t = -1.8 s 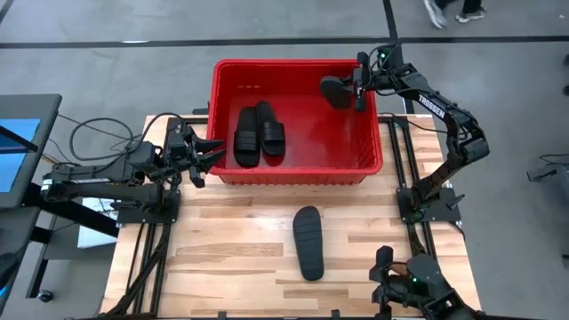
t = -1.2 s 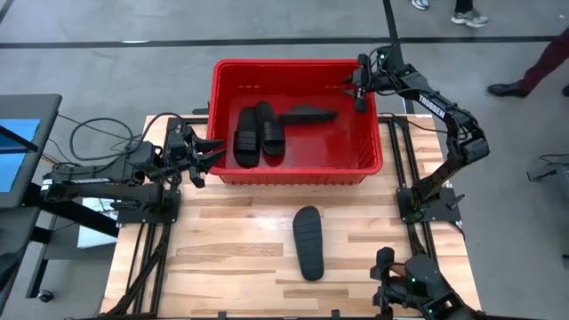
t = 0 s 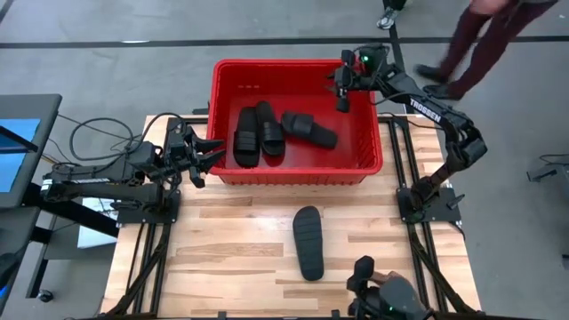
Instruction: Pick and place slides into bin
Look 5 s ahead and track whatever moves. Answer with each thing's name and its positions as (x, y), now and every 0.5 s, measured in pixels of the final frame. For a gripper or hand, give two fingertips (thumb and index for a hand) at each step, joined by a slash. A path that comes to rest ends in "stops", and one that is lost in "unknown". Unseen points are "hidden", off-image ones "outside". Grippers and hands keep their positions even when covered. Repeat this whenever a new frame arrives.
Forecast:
hand on the right: (378, 288)/(370, 276) (372, 318)/(365, 309) outside outside outside outside outside outside outside outside outside
robot's left gripper: (224, 141)/(226, 150) (224, 142)/(226, 150) (227, 154)/(227, 164) (227, 155)/(226, 164) (224, 148)/(222, 157) (221, 156)/(218, 165) (222, 167)/(218, 176) (222, 169)/(218, 178) stops
robot's right gripper: (322, 87)/(322, 80) (318, 95)/(318, 88) (325, 127)/(324, 123) (351, 132)/(351, 131) (366, 160)/(366, 160) (355, 200)/(355, 200) (333, 219)/(334, 218) (312, 220)/(319, 216) stops

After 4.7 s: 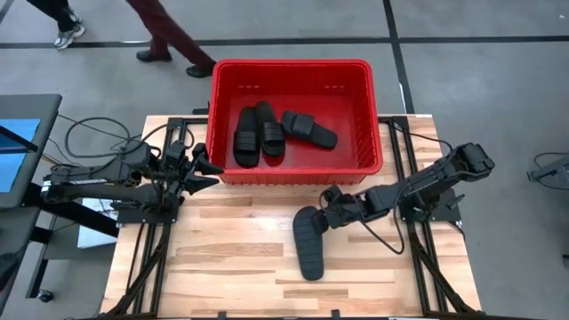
black slide sandal: (309, 243) (308, 243) (308, 243) (304, 245) (297, 252) (286, 217) (301, 138) (323, 92) (321, 89) (309, 102) (307, 104)
robot's left gripper: (223, 171)/(219, 180) (223, 172)/(218, 181) (223, 172)/(218, 181) (223, 173)/(218, 182) (224, 174)/(219, 183) (224, 174)/(219, 183) (224, 171)/(220, 180) (223, 152)/(222, 159) (223, 151)/(222, 159) (216, 142)/(218, 150) (213, 135)/(216, 143)
robot's right gripper: (311, 218)/(320, 212) (311, 219)/(320, 214) (310, 220)/(317, 215) (310, 220)/(311, 219) (303, 229)/(303, 228) (289, 201)/(289, 200) (317, 122)/(318, 121) (336, 73)/(337, 72) (320, 78)/(321, 77) (309, 88)/(310, 87) (306, 86)/(306, 85)

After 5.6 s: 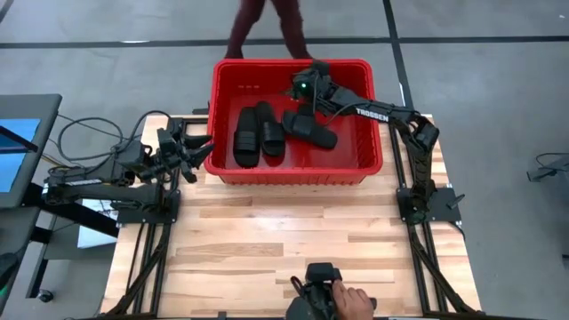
hand on the right: (332, 303)/(336, 281) (324, 300)/(329, 278) (321, 299)/(325, 277) outside outside outside outside outside outside (363, 318)/(357, 308) (334, 307)/(329, 292)
robot's right gripper: (307, 81)/(307, 81) (302, 88)/(303, 85) (300, 92)/(301, 85) (302, 100)/(304, 90) (297, 80)/(301, 71) (324, 65)/(324, 65) (329, 79)/(329, 79) (316, 109)/(316, 109) (320, 124)/(320, 124) (315, 128)/(315, 128) (303, 119)/(303, 119)

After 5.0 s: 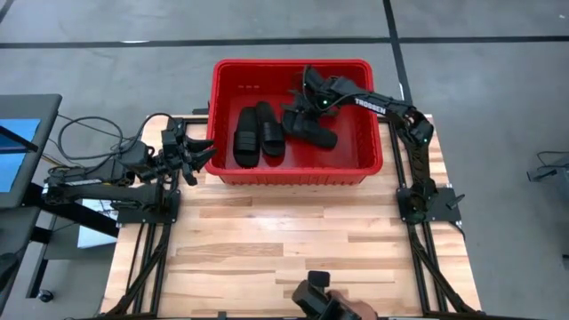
black slide sandal: (309, 130) (309, 131) (310, 132) (314, 137) (315, 137) (315, 137) (316, 137) (322, 139) (328, 141) stops
hand on the right: (334, 307)/(329, 292) (320, 307)/(314, 290) (315, 308)/(309, 292) (318, 316)/(317, 304) (317, 315)/(314, 303) (314, 313)/(310, 299) (313, 310)/(308, 295) (315, 311)/(311, 296) (319, 316)/(320, 303) stops
robot's right gripper: (303, 119)/(303, 119) (291, 119)/(291, 119) (289, 124)/(289, 124) (298, 135)/(298, 135) (302, 144)/(302, 144) (293, 130)/(293, 130) (291, 130)/(291, 130) (299, 135)/(299, 135) (307, 136)/(307, 136) (310, 132)/(310, 132) (298, 75)/(298, 75)

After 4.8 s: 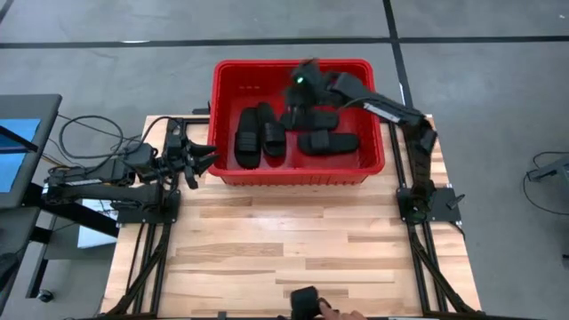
robot's left gripper: (218, 147)/(220, 155) (213, 144)/(215, 153) (165, 134)/(165, 144) (175, 168)/(171, 180) (179, 176)/(175, 188) (189, 186)/(184, 197) (205, 203)/(197, 212) (214, 211)/(208, 220) (220, 208)/(215, 216) stops
robot's right gripper: (295, 100)/(295, 100) (321, 50)/(321, 50) (356, 71)/(356, 71) (374, 131)/(374, 131) (402, 185)/(402, 185) (393, 214)/(393, 214) (390, 225)/(390, 225) (387, 234)/(387, 234) stops

